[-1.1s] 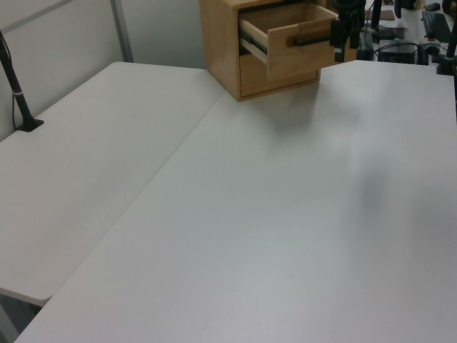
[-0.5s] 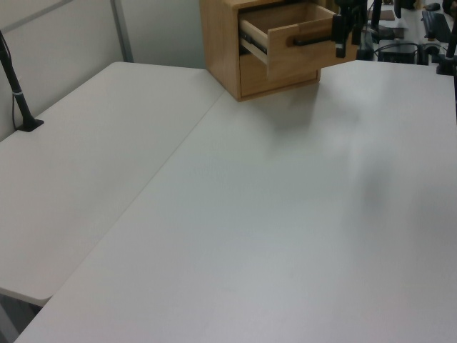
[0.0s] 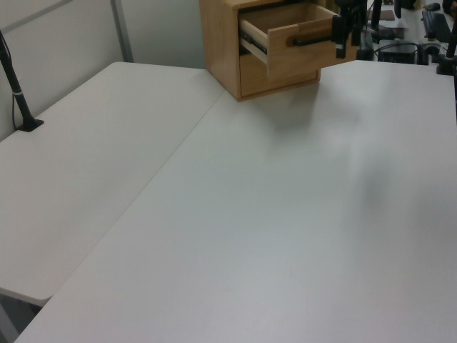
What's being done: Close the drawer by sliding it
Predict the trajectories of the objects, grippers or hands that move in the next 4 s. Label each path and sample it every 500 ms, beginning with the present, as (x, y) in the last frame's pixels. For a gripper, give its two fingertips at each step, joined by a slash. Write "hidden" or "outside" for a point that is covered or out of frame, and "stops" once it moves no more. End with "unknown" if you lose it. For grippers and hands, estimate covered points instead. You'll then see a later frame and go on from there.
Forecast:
wooden drawer with black handle: (298, 38) (298, 38) (298, 38) (292, 34) (280, 26) (274, 23) stops
gripper: (355, 46)/(341, 58) (345, 56)/(340, 58) (315, 62)/(315, 62) (304, 51)/(303, 51) (294, 27)/(294, 27) (285, 22)/(285, 22) (286, 18)/(285, 17) (304, 29)/(298, 30) (341, 38)/(324, 49)

